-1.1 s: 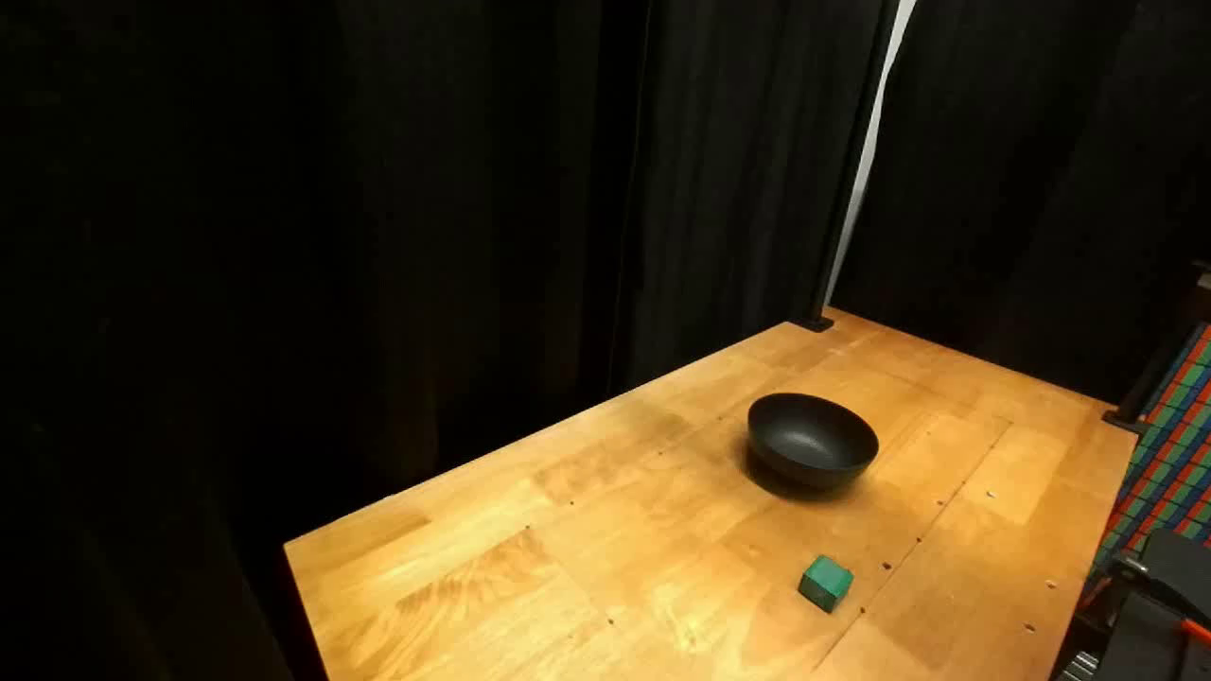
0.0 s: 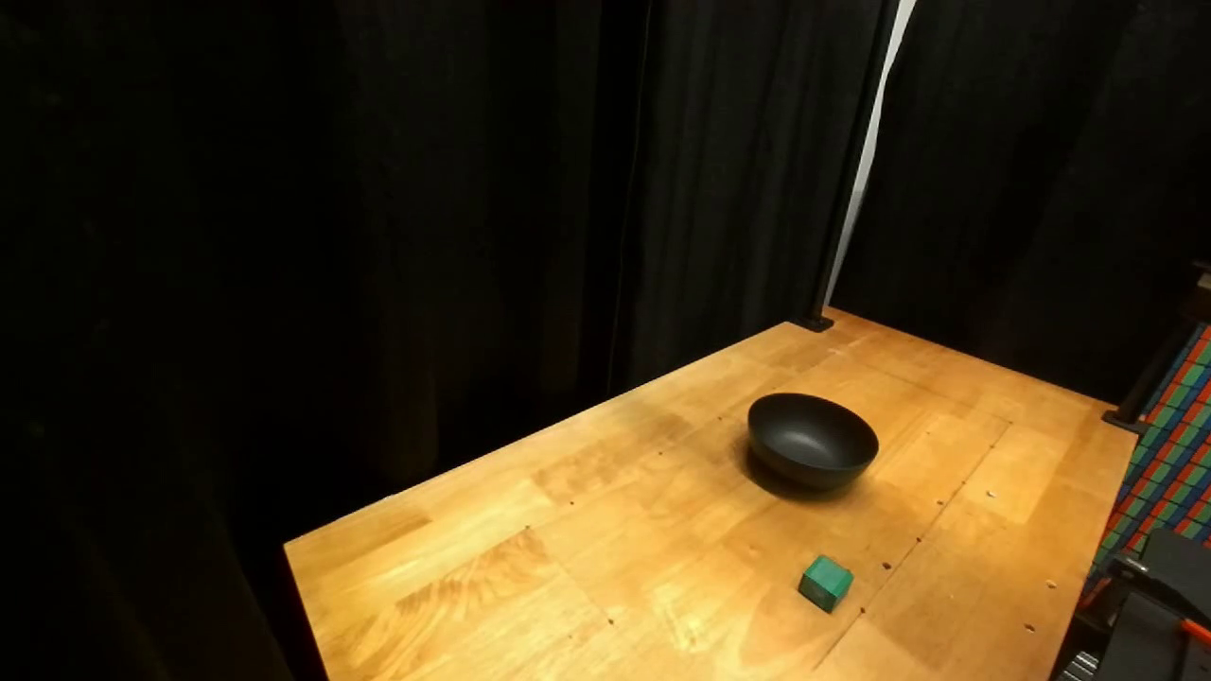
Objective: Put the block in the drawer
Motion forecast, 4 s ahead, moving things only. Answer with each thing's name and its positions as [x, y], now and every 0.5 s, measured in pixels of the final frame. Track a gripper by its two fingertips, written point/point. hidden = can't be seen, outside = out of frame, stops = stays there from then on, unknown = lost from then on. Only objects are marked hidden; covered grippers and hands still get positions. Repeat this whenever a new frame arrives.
green block: [825, 583] [825, 583] [825, 583] [825, 583] [825, 583] [825, 583] [826, 567] [833, 487] [821, 392]
gripper: outside/[1200, 313] [1134, 370]/[1080, 417] [958, 490]/[912, 544] [878, 517]/[832, 566] [841, 548]/[794, 591] [833, 572]/[794, 604] [830, 579]/[805, 598] [839, 473]/[807, 488] [833, 379]/[799, 387]

